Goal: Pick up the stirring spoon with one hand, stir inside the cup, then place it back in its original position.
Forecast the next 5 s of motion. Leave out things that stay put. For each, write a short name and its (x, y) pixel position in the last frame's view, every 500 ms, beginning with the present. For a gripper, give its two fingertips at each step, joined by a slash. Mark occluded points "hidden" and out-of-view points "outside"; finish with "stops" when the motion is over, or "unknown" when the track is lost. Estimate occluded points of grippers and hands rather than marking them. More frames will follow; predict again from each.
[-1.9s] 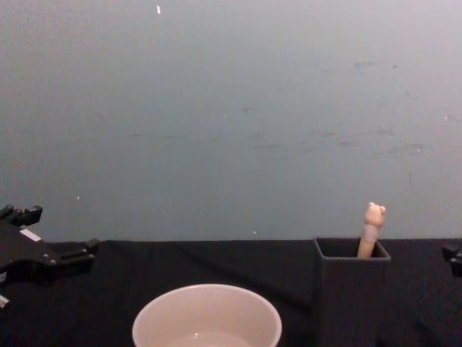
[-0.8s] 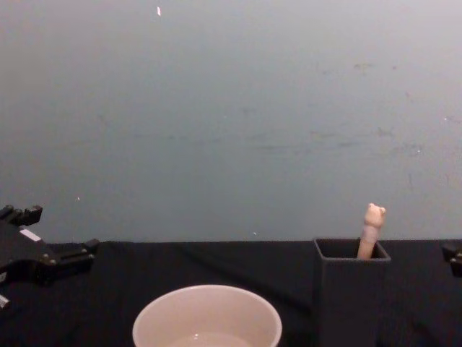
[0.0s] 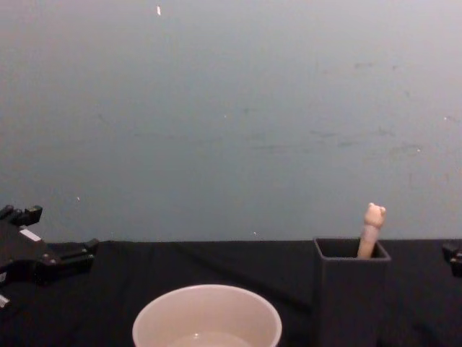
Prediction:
metal spoon with beige bear handle: (360, 273) (360, 273) (360, 273) (360, 273) (360, 273) (360, 273) (360, 273) (359, 258) (360, 194) (320, 198) (271, 223)
right gripper: (445, 252)/(461, 235) (443, 249)/(461, 233) (398, 237)/(431, 224) (352, 226)/(400, 216) (350, 223)/(389, 216) (348, 221)/(378, 215) (346, 219)/(367, 215) (349, 201)/(364, 197) (353, 132)/(368, 127) (311, 136)/(326, 129) (258, 162)/(272, 152)

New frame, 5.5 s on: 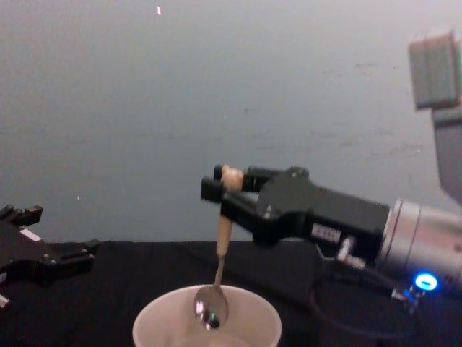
metal spoon with beige bear handle: (221, 248) (224, 265) (227, 283) (228, 294) (210, 296) (216, 294) (238, 289) (231, 305) (223, 284) (230, 277) (241, 289)
right gripper: (205, 188)/(218, 174) (206, 208)/(218, 193) (206, 228)/(218, 213) (205, 241)/(217, 223) (188, 241)/(201, 223) (195, 238)/(207, 221) (218, 234)/(229, 216) (209, 249)/(221, 229) (203, 227)/(215, 211) (210, 220)/(223, 205) (221, 232)/(233, 216)

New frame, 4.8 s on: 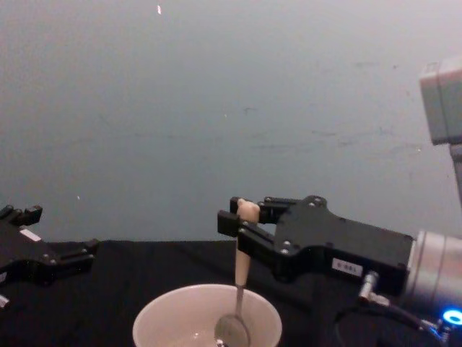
metal spoon with beige bear handle: (240, 278) (243, 306) (213, 293) (217, 272) (223, 272) (216, 283) (210, 293) (220, 276) (225, 263) (230, 244) (258, 169)
right gripper: (221, 221)/(233, 206) (222, 249)/(233, 231) (192, 236)/(206, 218) (199, 215)/(212, 200) (205, 215)/(218, 201) (197, 225)/(210, 209) (189, 236)/(203, 218) (200, 219)/(214, 204) (207, 207)/(221, 194) (213, 186)/(227, 172) (246, 103)/(261, 91)

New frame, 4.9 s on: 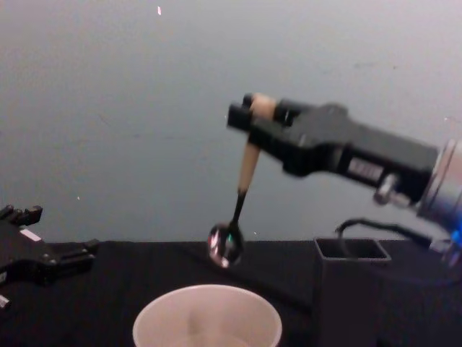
metal spoon with beige bear handle: (244, 181) (312, 121) (364, 147) (370, 174) (364, 209) (358, 243) (354, 265) (356, 269) (357, 272) stops
right gripper: (231, 116)/(246, 103) (305, 53)/(320, 42) (357, 82)/(373, 72) (364, 108)/(379, 100) (356, 146)/(371, 139) (348, 184)/(363, 179) (343, 210)/(359, 204) (341, 215)/(361, 209) (339, 220)/(362, 214) (343, 200)/(376, 193) (351, 161)/(398, 156)

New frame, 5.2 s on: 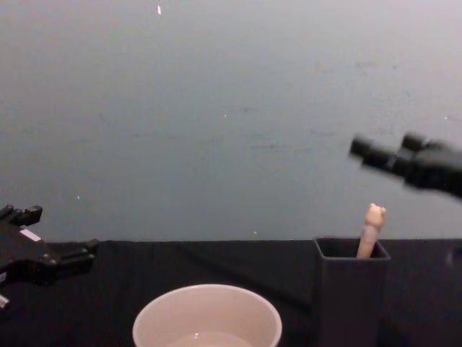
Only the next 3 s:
right gripper: (354, 146)/(406, 141) (404, 197)/(460, 187) (391, 265)/(444, 248) (391, 263)/(445, 247) stops

